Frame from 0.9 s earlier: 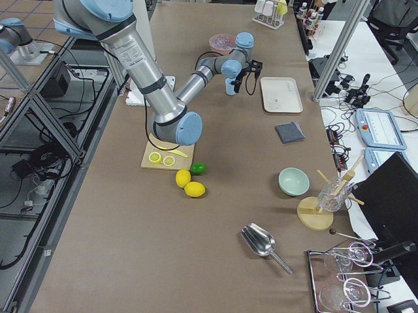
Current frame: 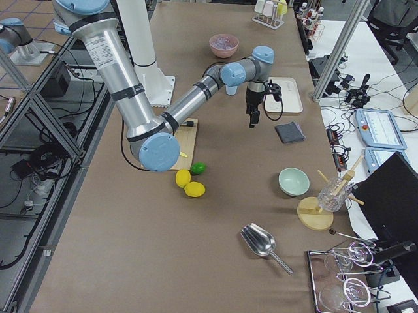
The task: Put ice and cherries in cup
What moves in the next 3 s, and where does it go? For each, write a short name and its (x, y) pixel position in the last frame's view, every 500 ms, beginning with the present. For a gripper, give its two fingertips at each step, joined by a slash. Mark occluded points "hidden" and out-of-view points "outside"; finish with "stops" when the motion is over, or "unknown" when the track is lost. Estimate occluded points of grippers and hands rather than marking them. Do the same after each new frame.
robot's right gripper: (248, 115)/(251, 127) (250, 149)/(256, 165) (244, 183)/(249, 204) (237, 205)/(240, 229) (234, 211)/(236, 235) (238, 206)/(236, 229) (233, 211)/(234, 235)

